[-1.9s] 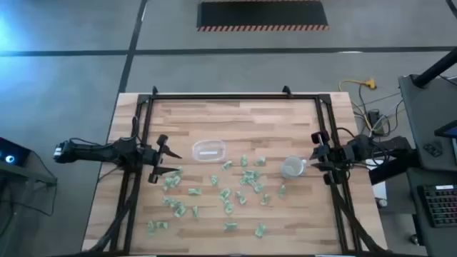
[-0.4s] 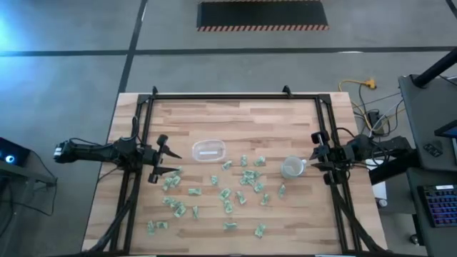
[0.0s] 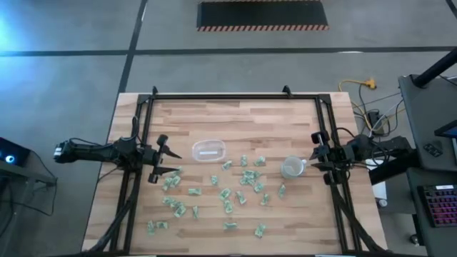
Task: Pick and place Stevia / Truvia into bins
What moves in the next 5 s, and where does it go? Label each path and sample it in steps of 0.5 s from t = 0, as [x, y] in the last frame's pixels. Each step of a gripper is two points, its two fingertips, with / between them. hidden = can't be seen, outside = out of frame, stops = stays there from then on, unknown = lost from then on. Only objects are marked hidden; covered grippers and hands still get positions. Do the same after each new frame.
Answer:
robot's right gripper: [311, 164]/[309, 160] [314, 162]/[312, 159] [322, 159]/[320, 155] [298, 165]/[296, 161] [272, 182]/[270, 178] [250, 173]/[249, 170] [249, 171]/[249, 168] [252, 178]/[252, 175] [251, 180]/[251, 177] stops

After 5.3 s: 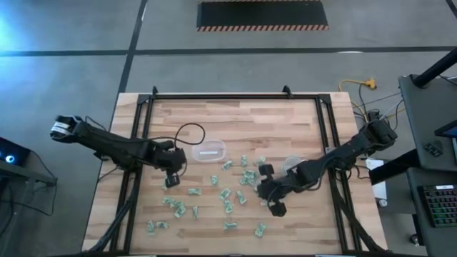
green sweetener packet: [244, 161] [244, 161] [244, 161] [244, 161] [244, 161] [244, 161] [244, 161] hidden hidden hidden [218, 152]
robot's left gripper: [180, 167]/[180, 167] [204, 149]/[204, 149] [204, 142]/[205, 146] [203, 141]/[206, 149] [202, 142]/[205, 151] [202, 142]/[205, 151] [202, 142]/[205, 151] [201, 143]/[203, 152] [195, 144]/[197, 153] [192, 154]/[193, 163] [177, 173]/[178, 181]
robot's right gripper: [258, 195]/[257, 192] [256, 194]/[255, 191] [248, 177]/[247, 174] [244, 162]/[244, 159] [243, 163]/[244, 158] [244, 163]/[245, 157] [245, 162]/[245, 160] [237, 158]/[237, 158] [219, 152]/[219, 152] [217, 150]/[217, 145] [229, 161]/[228, 155]

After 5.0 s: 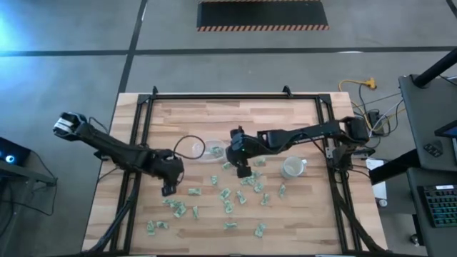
robot's left gripper: [177, 173]/[178, 181] [173, 175]/[175, 183] [174, 182]/[174, 182] [193, 167]/[193, 168] [206, 151]/[206, 151] [207, 145]/[208, 153] [205, 145]/[207, 154] [203, 148]/[205, 157] [204, 151]/[205, 161] [200, 163]/[201, 172] [190, 184]/[190, 194]
robot's right gripper: [229, 161]/[228, 155] [238, 177]/[236, 172] [251, 193]/[250, 189] [260, 209]/[259, 205] [266, 205]/[266, 202] [269, 205]/[268, 199] [265, 203]/[264, 198] [262, 200]/[261, 194] [263, 195]/[263, 194] [253, 194]/[253, 194] [226, 163]/[226, 163]

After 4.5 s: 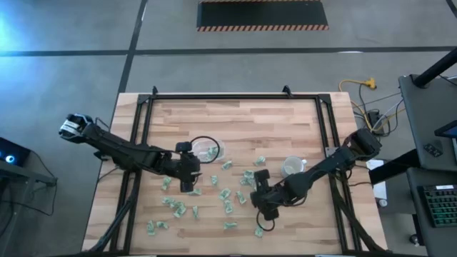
green sweetener packet: [194, 191] [194, 191] [194, 191] [194, 191] [194, 191] [193, 187] [196, 168] [201, 150] [206, 139] [208, 144] [210, 148]
robot's left gripper: [200, 163]/[201, 172] [190, 184]/[190, 194] [189, 192]/[189, 202] [191, 190]/[191, 199] [191, 185]/[192, 194] [191, 188]/[191, 189] [199, 169]/[199, 169] [201, 143]/[201, 143] [200, 139]/[200, 139] [201, 147]/[201, 147] [202, 143]/[202, 152]
robot's right gripper: [253, 194]/[253, 194] [226, 163]/[226, 163] [217, 148]/[217, 148] [217, 148]/[217, 143] [231, 164]/[229, 157] [251, 188]/[249, 183] [269, 199]/[269, 194] [277, 196]/[278, 193] [278, 195]/[281, 194] [282, 200]/[285, 199] [278, 197]/[284, 195]

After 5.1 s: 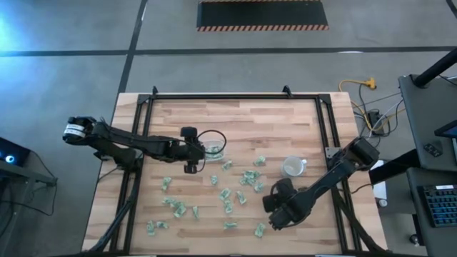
robot's left gripper: [202, 142]/[202, 152] [201, 142]/[202, 152] [201, 142]/[202, 152] [200, 141]/[201, 151] [197, 154]/[197, 165] [195, 173]/[195, 184] [196, 181]/[197, 192] [193, 180]/[194, 190] [166, 178]/[172, 186] [162, 176]/[169, 184] [165, 179]/[169, 184]
robot's right gripper: [277, 197]/[284, 196] [275, 194]/[283, 194] [279, 195]/[284, 194] [261, 196]/[261, 196] [244, 179]/[244, 178] [224, 157]/[224, 156] [219, 147]/[219, 147] [219, 150]/[219, 146] [233, 157]/[232, 150] [239, 169]/[238, 164] [246, 175]/[245, 170]

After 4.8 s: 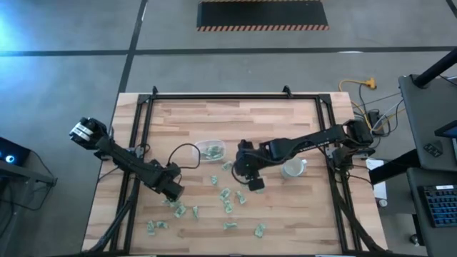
robot's left gripper: [164, 178]/[170, 185] [166, 180]/[166, 182] [177, 179]/[177, 179] [200, 154]/[200, 154] [202, 147]/[203, 150] [205, 145]/[207, 155] [203, 151]/[205, 160] [203, 153]/[204, 163] [193, 163]/[195, 173] [186, 178]/[188, 188] [186, 183]/[187, 194]
robot's right gripper: [241, 173]/[240, 167] [249, 181]/[248, 176] [257, 187]/[256, 184] [256, 184]/[256, 181] [256, 181]/[256, 178] [256, 167]/[256, 162] [257, 164]/[257, 161] [258, 162]/[258, 160] [250, 159]/[250, 159] [226, 154]/[226, 154] [219, 145]/[219, 145]

